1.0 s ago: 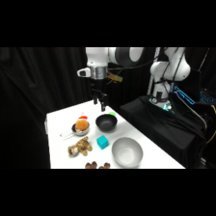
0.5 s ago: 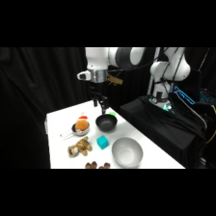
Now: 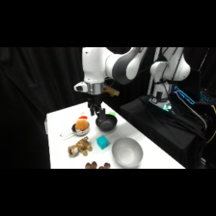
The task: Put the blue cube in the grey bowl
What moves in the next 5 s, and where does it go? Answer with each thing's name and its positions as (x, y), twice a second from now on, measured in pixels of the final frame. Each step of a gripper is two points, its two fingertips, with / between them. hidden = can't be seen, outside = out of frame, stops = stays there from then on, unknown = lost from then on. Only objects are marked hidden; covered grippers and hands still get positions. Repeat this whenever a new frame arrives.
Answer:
blue cube: (103, 142) (103, 142) (103, 142) (103, 142) (103, 142) (102, 142) (102, 140) (102, 134) (107, 131) (120, 136) (127, 142)
gripper: (93, 115)/(100, 123) (92, 123)/(100, 132) (94, 129)/(101, 138) (96, 133)/(103, 142) (98, 136)/(104, 145) (99, 139)/(104, 146) (99, 139)/(103, 145) (100, 132)/(103, 138) (103, 128)/(107, 134) (115, 133)/(121, 139) (127, 140)/(134, 146)

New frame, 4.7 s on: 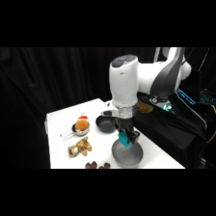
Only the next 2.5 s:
blue cube: (126, 138) (127, 144) (129, 151) (129, 153) (128, 156) (128, 156)
gripper: (122, 136)/(129, 143) (129, 143)/(136, 149) (126, 149)/(133, 155) (124, 148)/(134, 158) (122, 142)/(134, 155) (120, 127)/(132, 137)

